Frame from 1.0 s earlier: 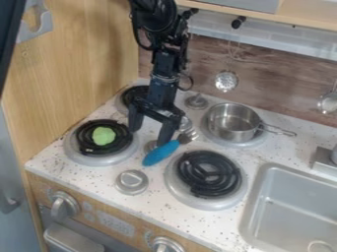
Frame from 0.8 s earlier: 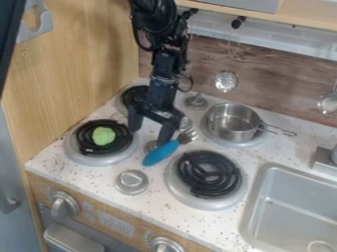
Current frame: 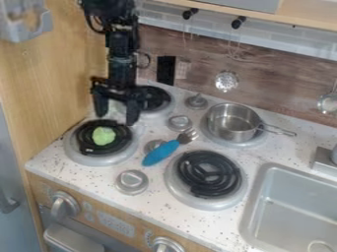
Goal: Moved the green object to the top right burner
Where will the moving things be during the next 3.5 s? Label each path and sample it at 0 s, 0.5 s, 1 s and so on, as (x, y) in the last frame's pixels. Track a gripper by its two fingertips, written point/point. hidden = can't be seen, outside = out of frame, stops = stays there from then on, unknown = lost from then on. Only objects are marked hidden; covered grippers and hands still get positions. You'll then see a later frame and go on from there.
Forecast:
green round toy: (104, 136) (104, 136) (104, 136) (109, 136) (136, 138) (164, 140) (188, 157) (201, 168)
black robot gripper: (100, 116)/(130, 125) (90, 118)/(120, 125) (91, 125)/(122, 135) (94, 140)/(126, 146) (124, 141)/(151, 148) (154, 142)/(177, 150) (178, 158)/(200, 168) (191, 169)/(212, 180)

